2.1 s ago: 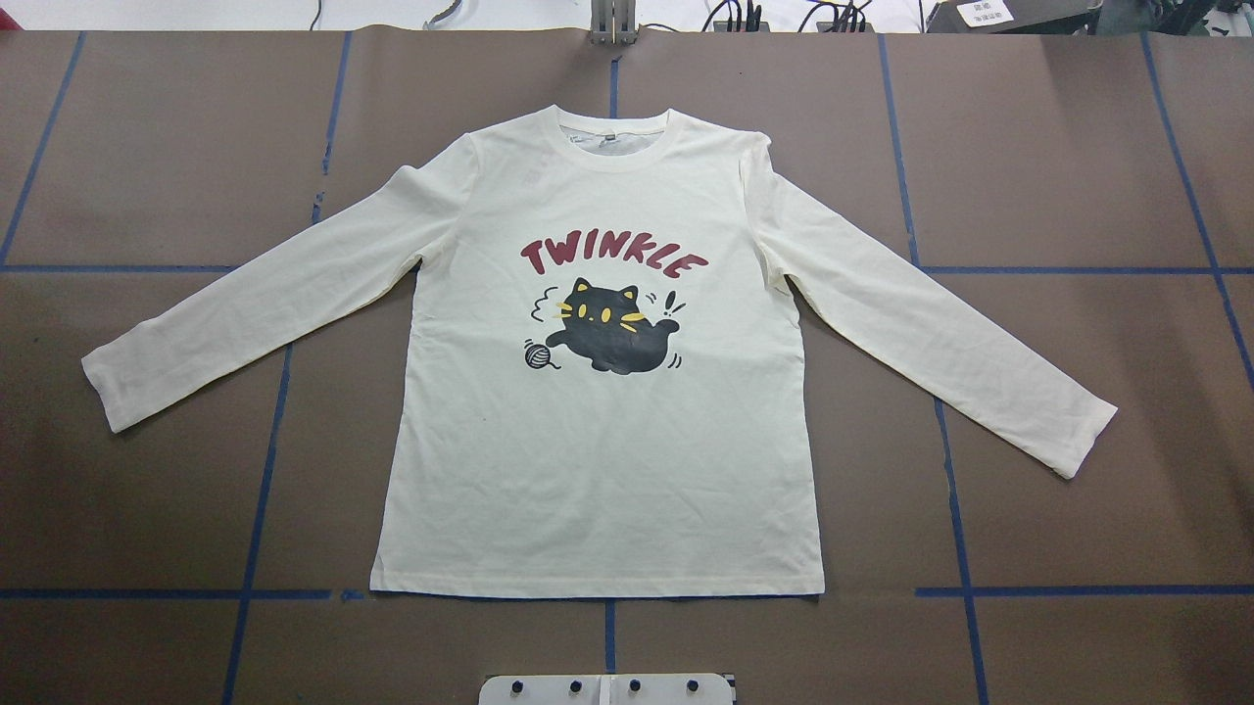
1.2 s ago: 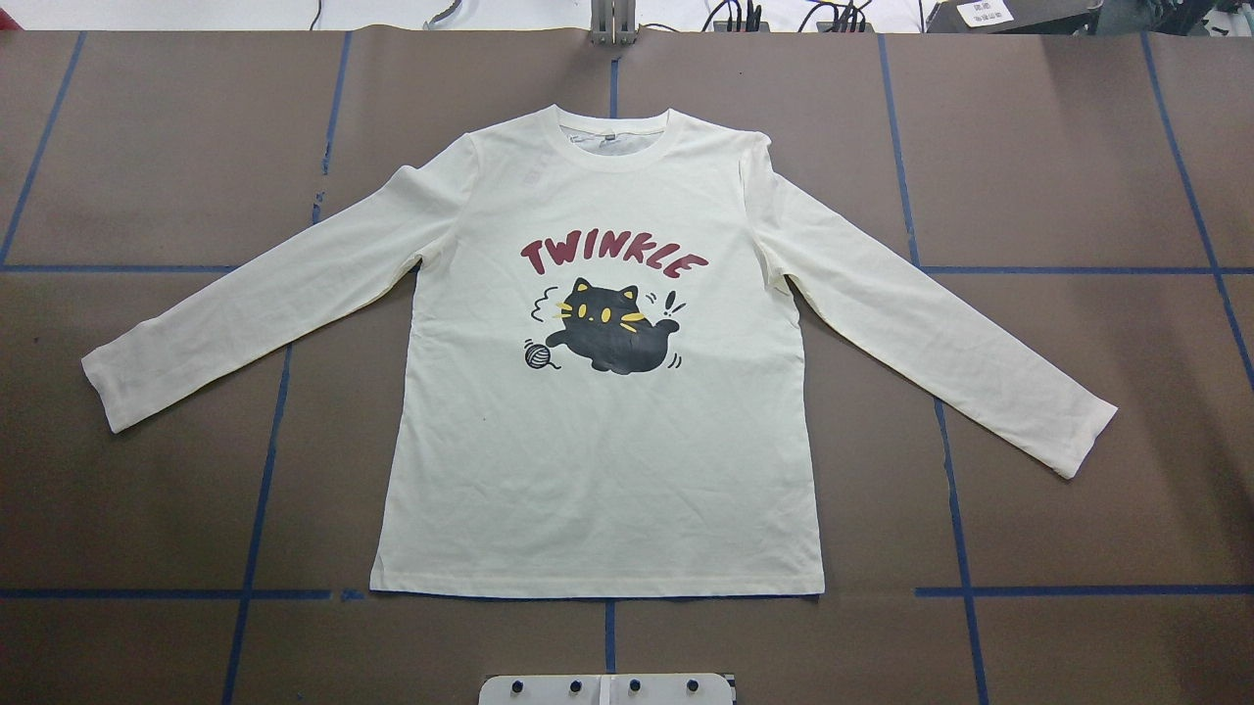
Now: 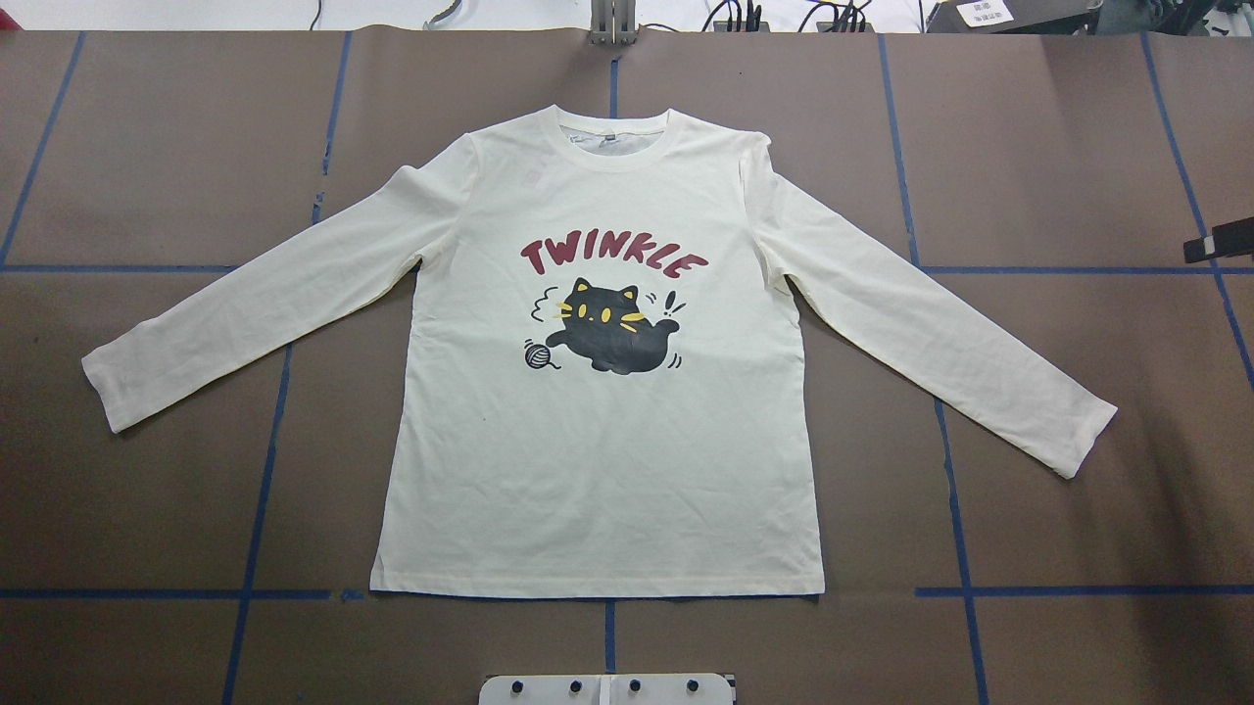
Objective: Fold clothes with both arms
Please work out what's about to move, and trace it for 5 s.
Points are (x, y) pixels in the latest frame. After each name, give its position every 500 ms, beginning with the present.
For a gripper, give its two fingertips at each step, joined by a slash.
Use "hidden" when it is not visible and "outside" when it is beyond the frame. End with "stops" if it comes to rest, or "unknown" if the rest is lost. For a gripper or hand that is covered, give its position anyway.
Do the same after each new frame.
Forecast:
white long-sleeve shirt with cat print: (604, 349) (604, 349) (604, 349) (604, 349) (604, 349) (604, 349) (604, 349) (597, 347) (581, 343) (567, 342) (562, 349)
robot's right gripper: (1188, 255)/(1252, 253) (1134, 355)/(1181, 356) (1108, 386)/(1150, 384) (1099, 402)/(1141, 399) (1093, 410)/(1133, 406) (1095, 405)/(1113, 404) (1089, 395)/(1090, 395) (1022, 321)/(1022, 321) (873, 177)/(873, 177) (637, 72)/(638, 72) (480, 151)/(481, 151)

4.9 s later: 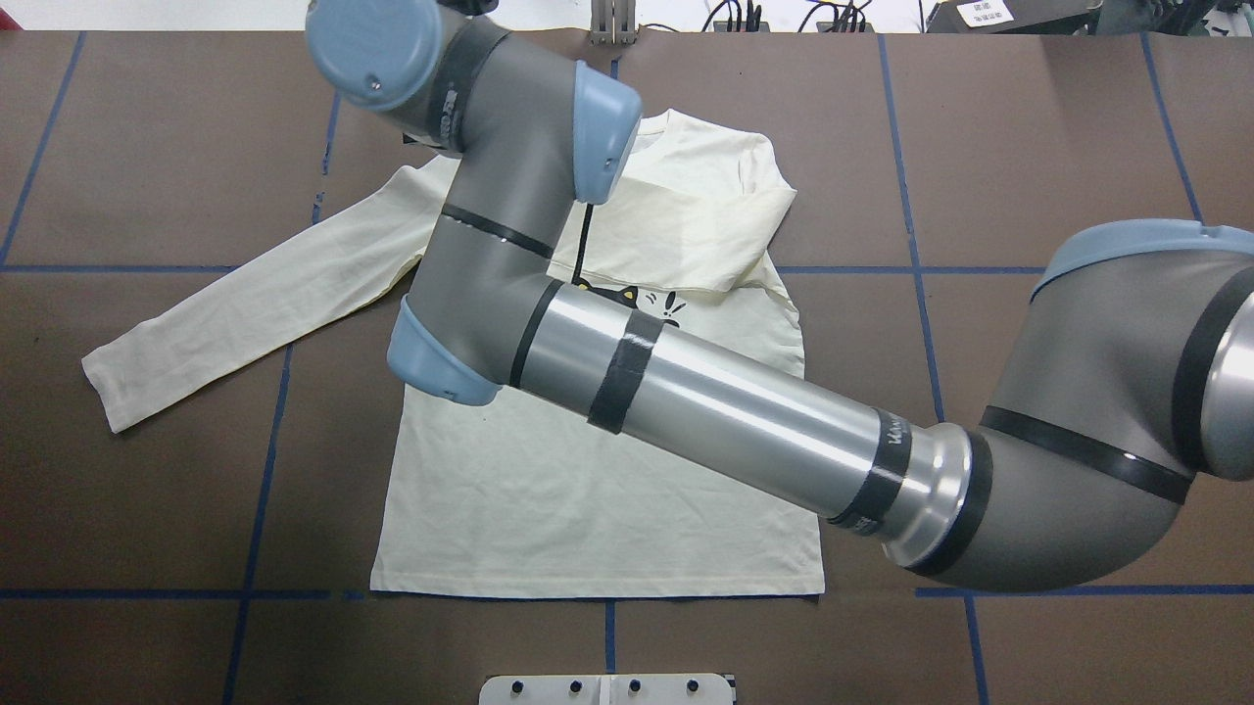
robot's left gripper: outside outside outside outside (14, 287)/(70, 329) (72, 360)/(123, 405) (88, 383)/(135, 427) (94, 392)/(139, 435) (100, 398)/(140, 437) (114, 405)/(134, 424) (137, 403)/(138, 404)
robot's right gripper: (492, 144)/(493, 144) (430, 156)/(452, 158) (412, 110)/(492, 121) (603, 51)/(687, 50) (827, 56)/(907, 43) (903, 77)/(982, 63) (913, 85)/(992, 71) stops

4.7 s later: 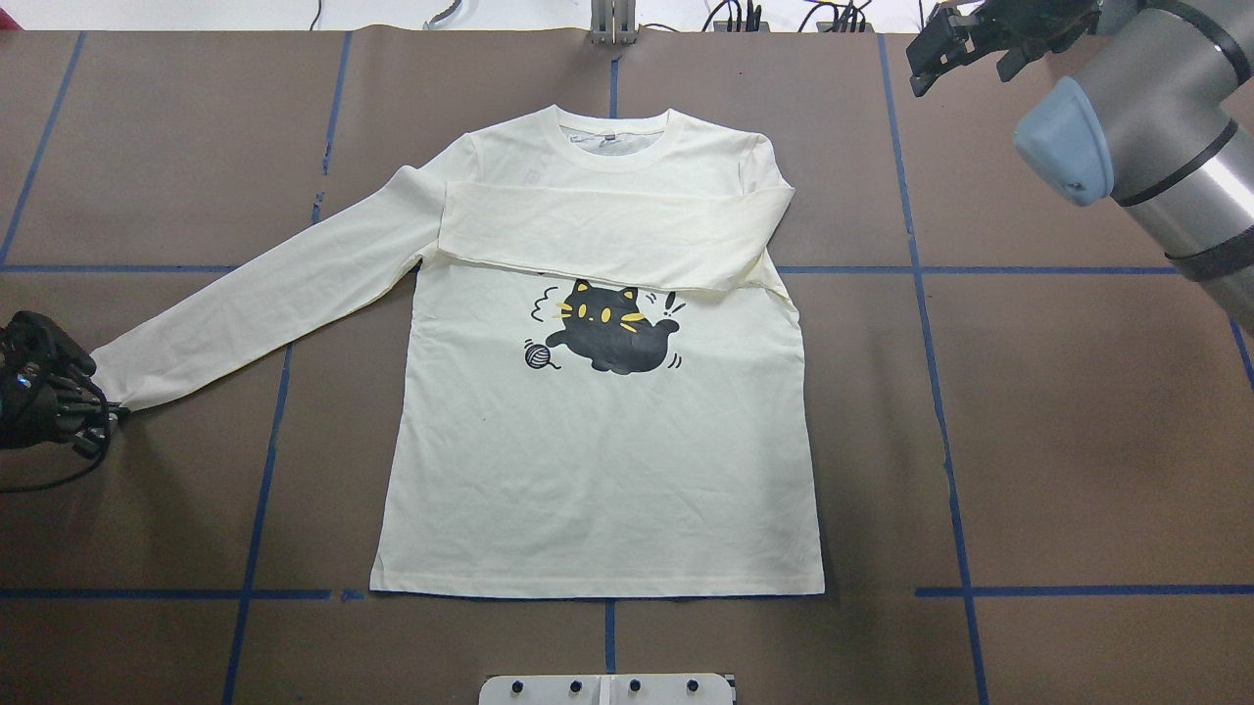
white long-sleeve shirt with cat print: (562, 349) (568, 349) (576, 348) (591, 348) (601, 351) stops
robot's left gripper: (122, 410)/(129, 418) (146, 376)/(147, 377) (198, 207)/(199, 208) (344, 76)/(346, 76) (575, 81)/(576, 82) (657, 172)/(659, 173) (707, 233)/(708, 234) (751, 243)/(755, 245) (731, 199)/(799, 216) (588, 186)/(664, 211) (421, 272)/(498, 295)
robot's right gripper: (917, 90)/(996, 76) (919, 93)/(998, 79) (927, 100)/(1006, 86) (936, 108)/(1014, 95) (944, 111)/(1023, 98) (951, 113)/(1030, 101) (951, 113)/(1031, 101) (951, 113)/(1030, 101) (939, 118)/(1017, 105) (842, 181)/(919, 181) (787, 371)/(868, 383)

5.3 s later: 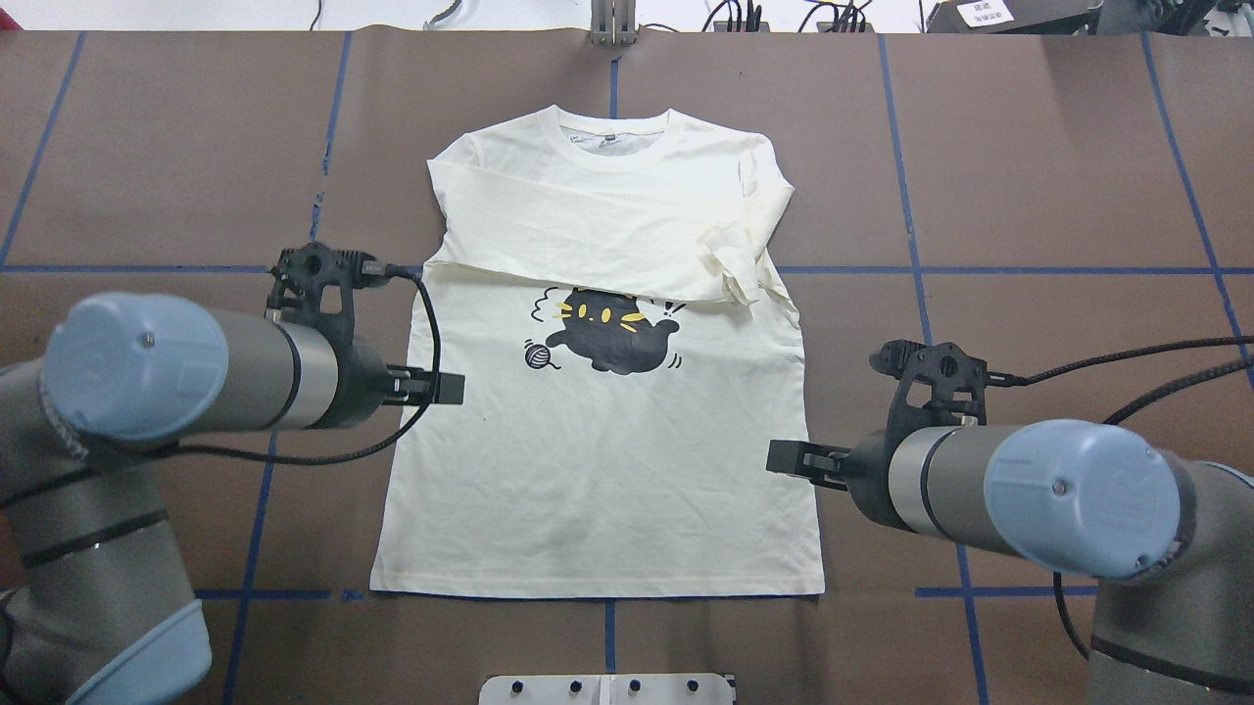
robot's left gripper: (395, 383)/(458, 389) (373, 505)/(427, 502) (363, 546)/(407, 543) (360, 560)/(402, 558) (366, 571)/(405, 570) (387, 574)/(391, 574) (395, 573)/(396, 573) (407, 562)/(407, 562) (408, 546)/(409, 546) stops
robot's right gripper: (780, 459)/(860, 476) (789, 503)/(866, 523) (794, 506)/(871, 526) (794, 505)/(872, 525) (795, 505)/(872, 525) (795, 504)/(873, 524) (808, 513)/(883, 534) (832, 548)/(891, 565) (814, 557)/(862, 571) (796, 556)/(840, 568) (798, 563)/(840, 574)

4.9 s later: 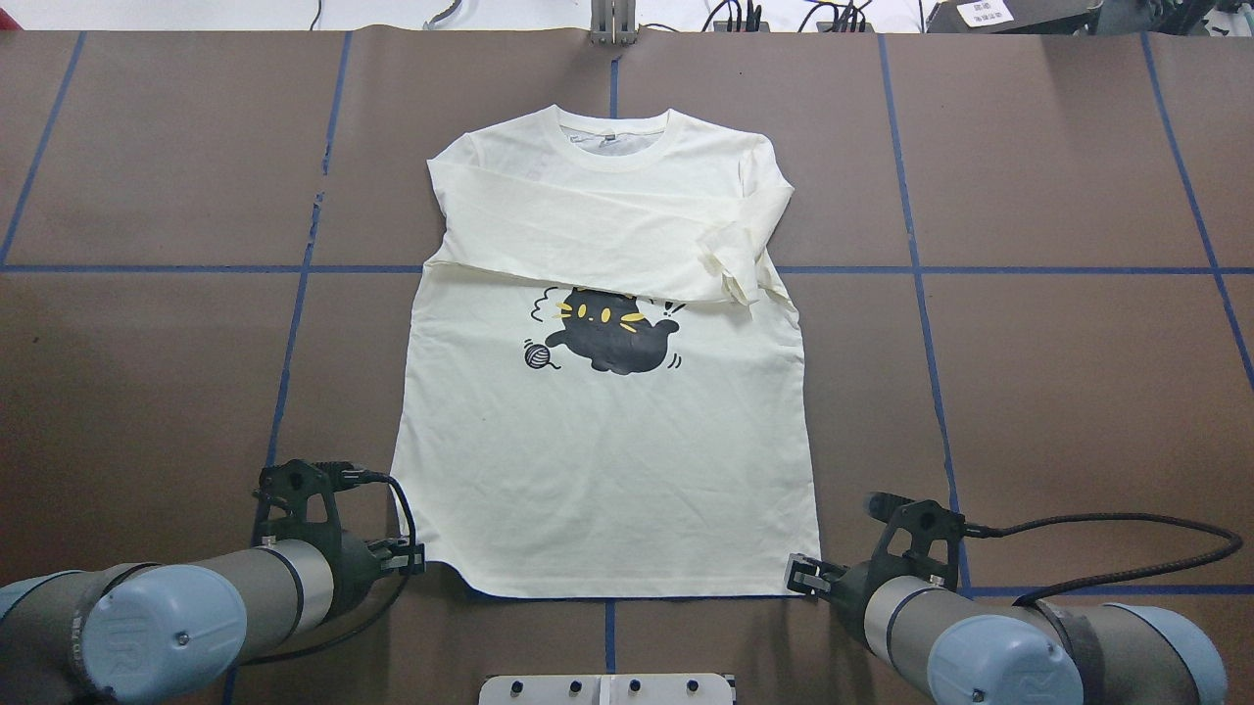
white long-sleeve shirt with cat print: (607, 358) (607, 358) (607, 358) (607, 358) (606, 366) (600, 413) (597, 391) (595, 336) (592, 326) stops
robot's left gripper: (408, 543)/(409, 543) (407, 543)/(408, 543) (405, 542)/(406, 542) (405, 541)/(405, 541) (392, 549)/(393, 549) (298, 564)/(299, 564) (329, 386)/(330, 386) (355, 225)/(356, 225) (398, 209)/(399, 209) (408, 226)/(410, 226) (397, 226)/(440, 233)
robot's right gripper: (798, 562)/(840, 573) (798, 570)/(838, 581) (800, 577)/(818, 582) (811, 579)/(811, 580) (825, 568)/(826, 568) (899, 580)/(899, 581) (873, 427)/(874, 428) (839, 258)/(839, 259) (790, 216)/(790, 216) (783, 229)/(784, 229) (754, 218)/(800, 229)

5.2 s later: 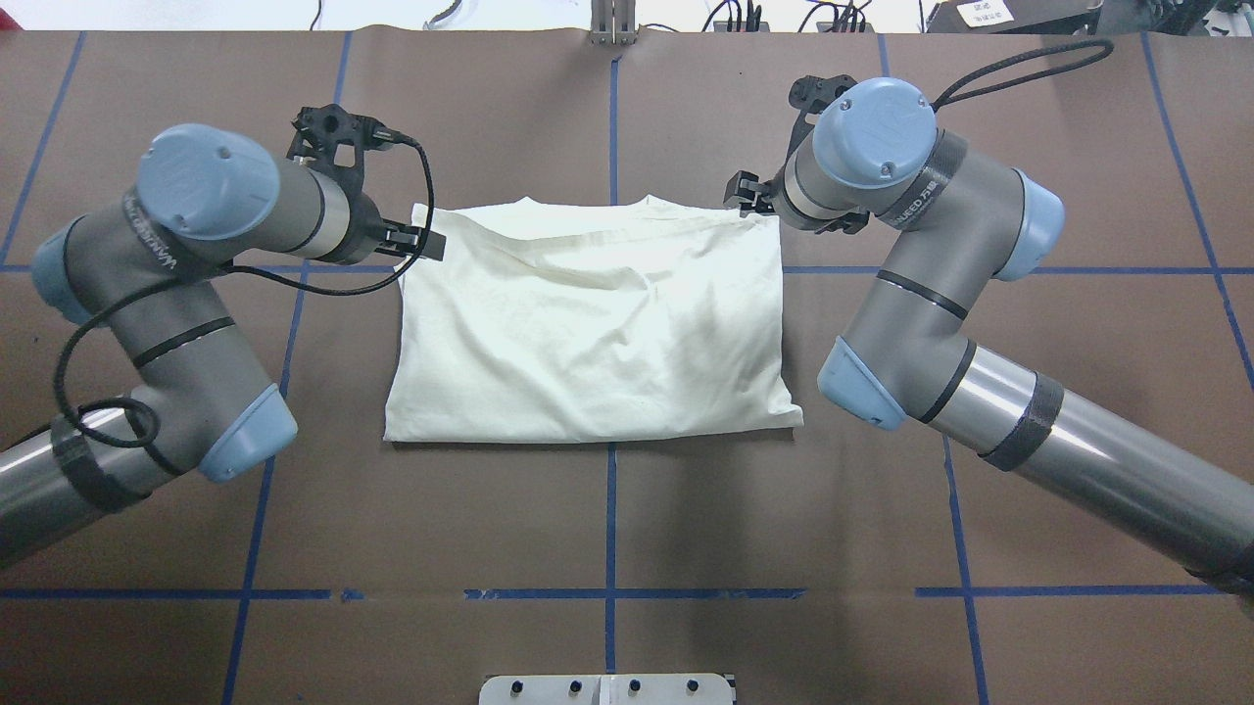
white long-sleeve shirt with cat print: (592, 323) (592, 323) (592, 323) (592, 323) (590, 321) (569, 305) (535, 281) (505, 249) (496, 239) stops
robot's left gripper: (374, 244)/(434, 255) (359, 351)/(418, 359) (383, 420)/(430, 422) (387, 431)/(429, 433) (405, 429)/(407, 429) (350, 359)/(352, 359) (336, 208)/(337, 209) (357, 106)/(359, 107) (326, 77)/(369, 89) (297, 81)/(362, 99) (295, 84)/(359, 102)
robot's right gripper: (747, 211)/(813, 226) (747, 210)/(818, 225) (748, 210)/(818, 225) (748, 210)/(819, 225) (751, 211)/(822, 226) (753, 210)/(824, 226) (751, 209)/(823, 225) (744, 205)/(816, 222) (699, 200)/(769, 221) (618, 207)/(675, 226) (597, 231)/(642, 243)

